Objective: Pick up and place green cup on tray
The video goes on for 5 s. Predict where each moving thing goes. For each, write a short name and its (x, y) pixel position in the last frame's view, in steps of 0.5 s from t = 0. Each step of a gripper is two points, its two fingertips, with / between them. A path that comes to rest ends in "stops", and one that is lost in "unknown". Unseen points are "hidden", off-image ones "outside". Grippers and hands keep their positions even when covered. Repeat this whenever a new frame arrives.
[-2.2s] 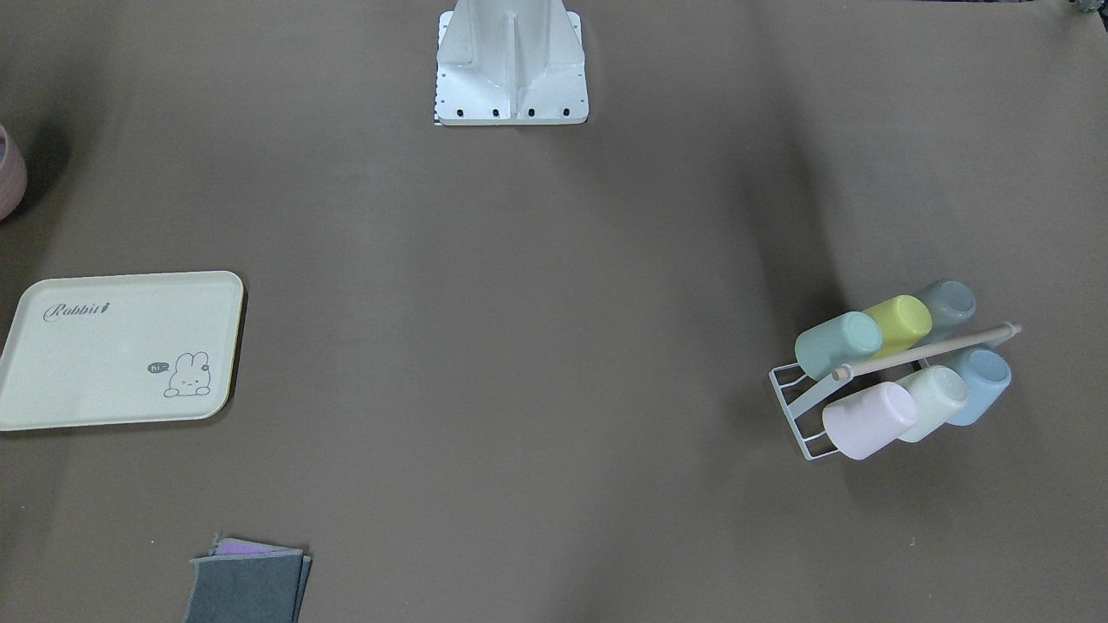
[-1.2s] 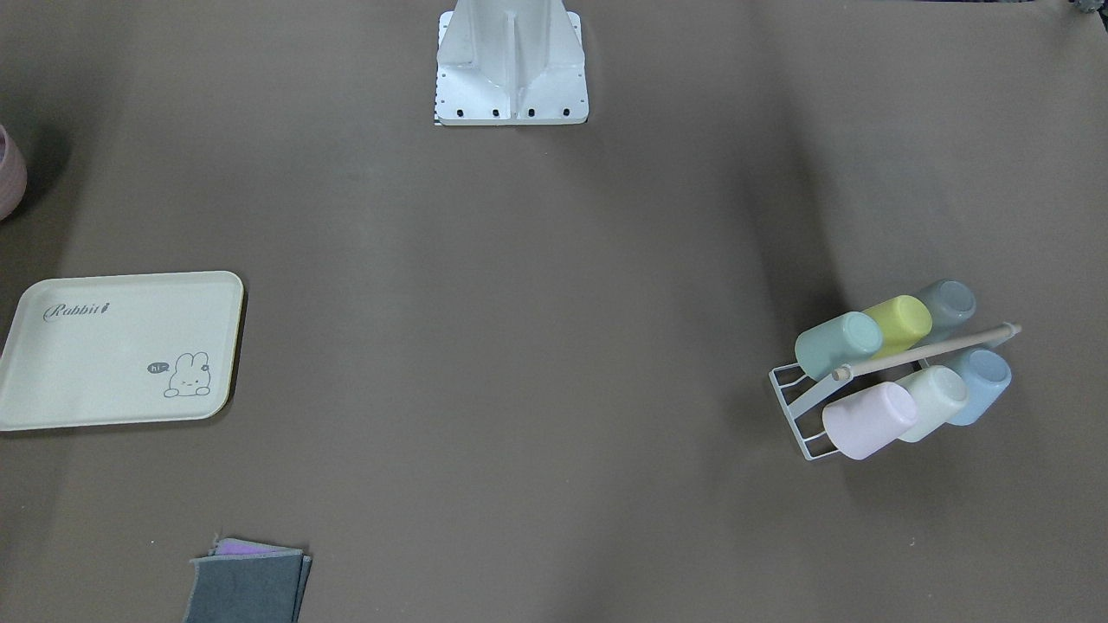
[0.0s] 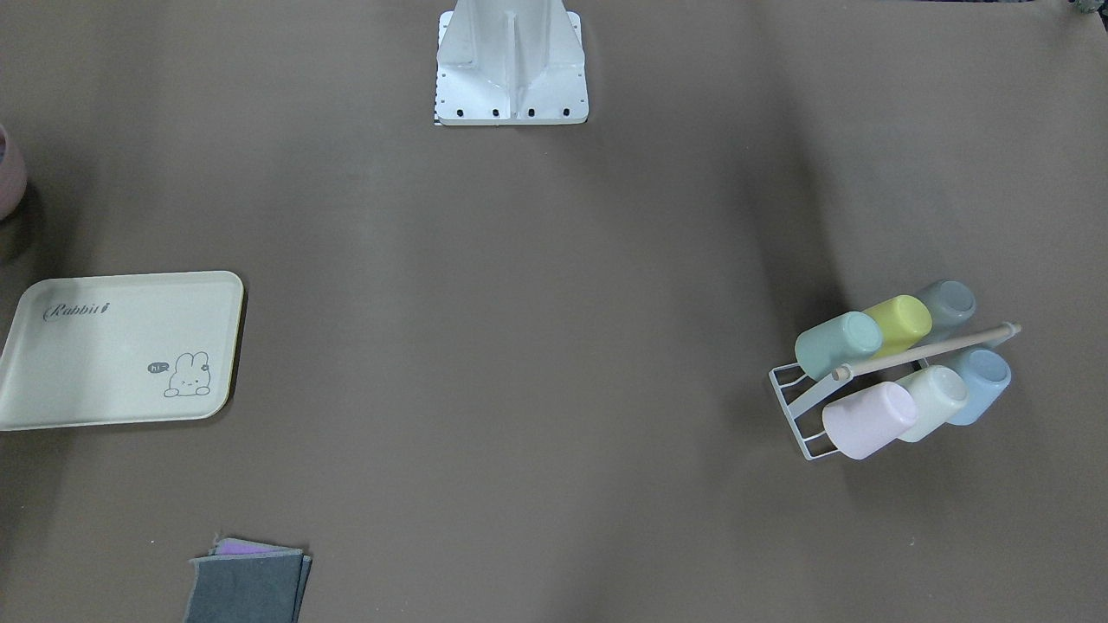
white rabbit tray: (121, 348) (121, 348) (121, 348) (121, 348) (121, 348) (119, 348) (113, 349) (108, 354) (103, 359) (125, 361) (171, 359)
robot's left gripper: outside outside outside outside/(1089, 208) (1060, 246)/(976, 222) (918, 280)/(845, 232) (790, 274)/(748, 231) (772, 280)/(770, 244) (770, 287)/(792, 257) (785, 291)/(819, 265) (827, 291)/(865, 267)
robot's right gripper: outside (7, 344)/outside (29, 331)/outside (29, 323)/outside (35, 321)/outside (32, 321)/(7, 321) (23, 321)/(17, 321) (24, 322)/(19, 322) outside outside (10, 307)/(7, 308)

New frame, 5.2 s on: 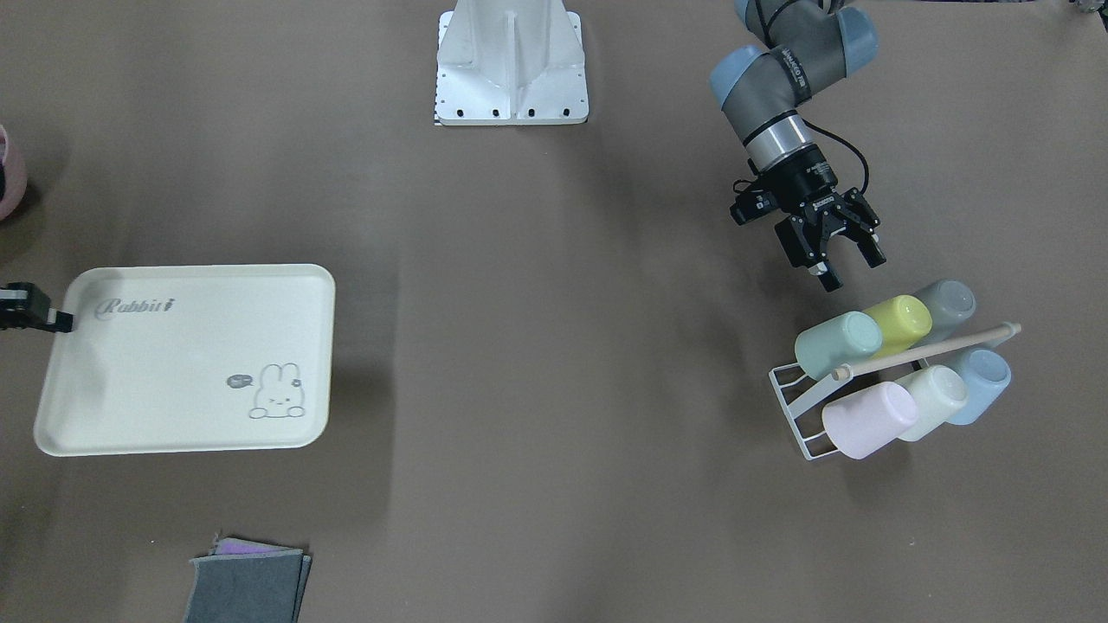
white rabbit tray: (189, 358) (344, 347) (489, 336) (513, 324) (537, 311) (559, 300) stops
green cup: (838, 344) (838, 344) (838, 344) (838, 344) (838, 344) (838, 344) (842, 343) (843, 341) (843, 338) (827, 324) (807, 307)
robot's left gripper: (837, 290)/(877, 267) (813, 296)/(856, 275) (791, 313)/(835, 291) (790, 327)/(833, 304) (806, 339)/(847, 315) (805, 350)/(848, 325) (817, 364)/(858, 339) (828, 369)/(866, 344) (833, 367)/(866, 346) (862, 343)/(896, 323) (876, 305)/(904, 297)
robot's right gripper: (71, 318)/(69, 318) (250, 319)/(247, 319) (381, 293)/(378, 294) (440, 278)/(437, 278) (456, 268)/(453, 268) (462, 268)/(450, 269) (447, 286)/(397, 292) (306, 298)/(243, 314) (125, 253)/(59, 275) outside outside

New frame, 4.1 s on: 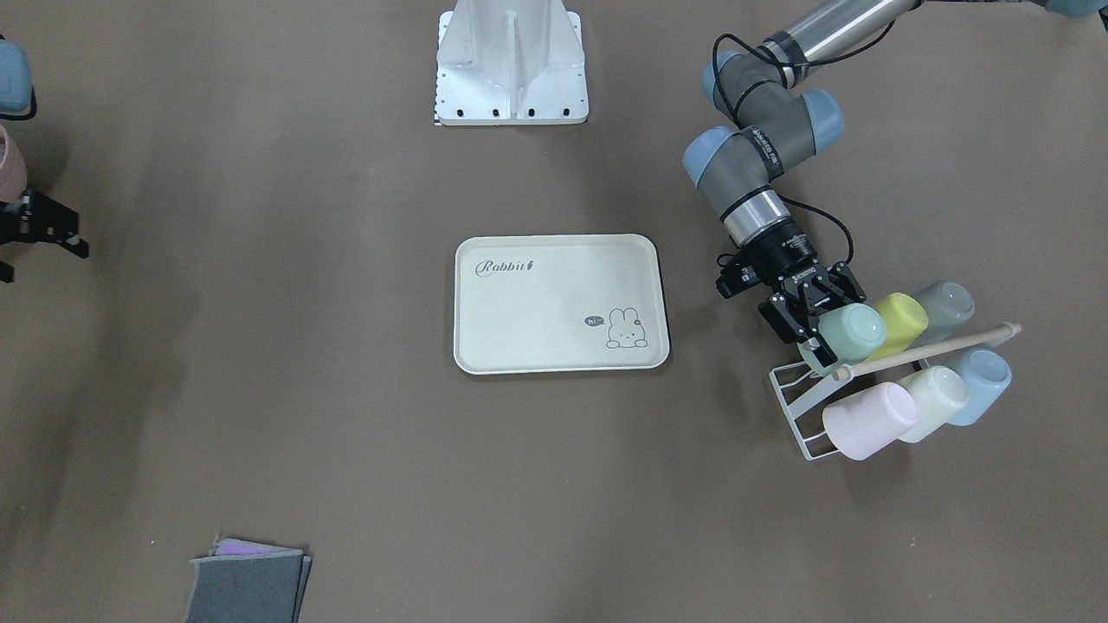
green cup: (843, 337) (823, 320) (803, 303) (753, 289) (625, 284) (559, 273) (546, 267) (551, 270) (548, 276) (542, 282) (536, 288)
robot's left gripper: (833, 364)/(867, 343) (873, 335)/(907, 316) (859, 302)/(883, 299) (754, 312)/(743, 314) (633, 320)/(600, 303) (557, 302)/(525, 273) (556, 294)/(528, 259) (557, 297)/(529, 261) (546, 304)/(518, 269) (542, 311)/(514, 276) (541, 315)/(512, 280)
robot's right gripper: (90, 248)/(22, 270) outside outside outside outside stops

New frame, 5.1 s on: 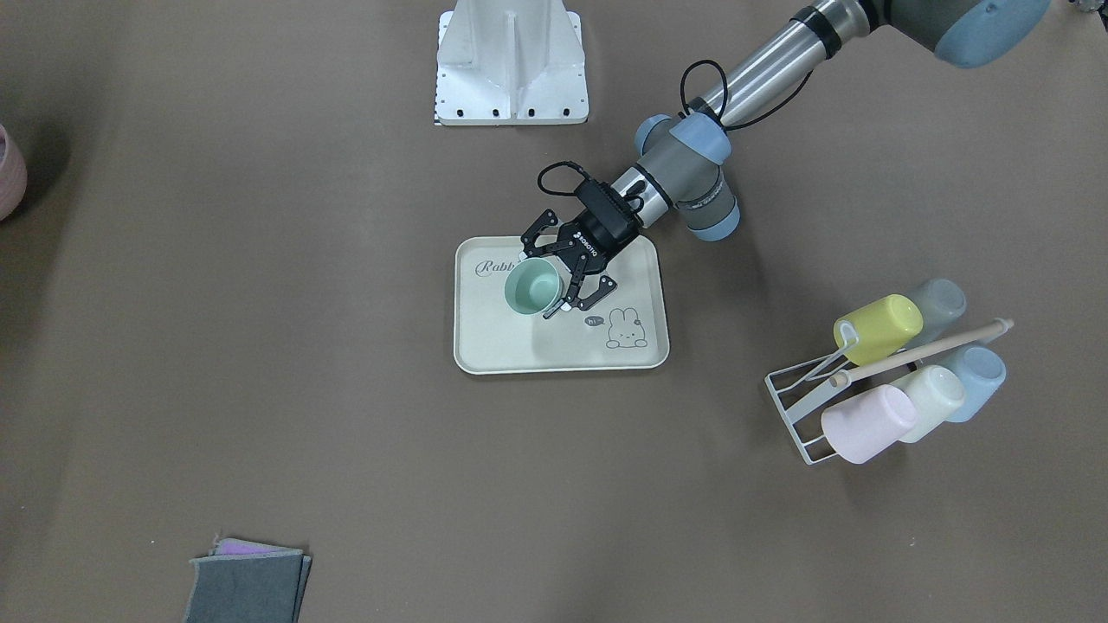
robot's left gripper: (541, 315)/(511, 279) (548, 316)/(509, 270) (569, 304)/(530, 257) (589, 291)/(546, 242) (671, 348)/(601, 307) (1062, 436)/(936, 431) outside outside outside outside outside

